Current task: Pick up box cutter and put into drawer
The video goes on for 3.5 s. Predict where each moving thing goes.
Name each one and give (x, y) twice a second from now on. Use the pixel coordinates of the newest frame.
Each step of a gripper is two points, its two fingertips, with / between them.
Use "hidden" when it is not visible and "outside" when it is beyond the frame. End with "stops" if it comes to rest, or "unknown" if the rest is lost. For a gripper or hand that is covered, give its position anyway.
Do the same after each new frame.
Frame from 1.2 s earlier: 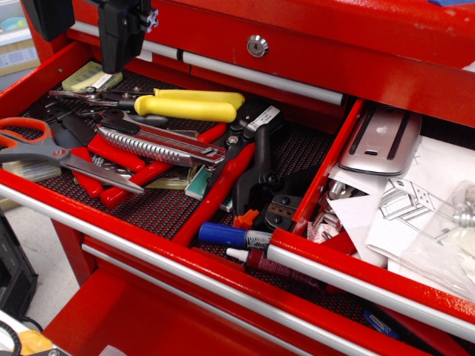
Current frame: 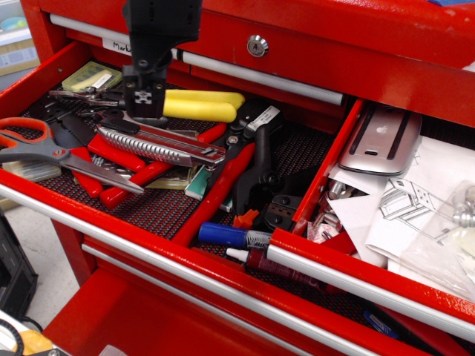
silver box cutter: (160, 141) (160, 141) (161, 142) (159, 145) (169, 151) (235, 169) (335, 195) (416, 215)
black robot gripper: (145, 116)/(157, 85) (152, 143)/(177, 108) (154, 165)/(184, 129) (154, 171)/(175, 142) (169, 174)/(185, 151) (232, 158)/(249, 137) (326, 128)/(346, 106) (401, 104)/(425, 82)

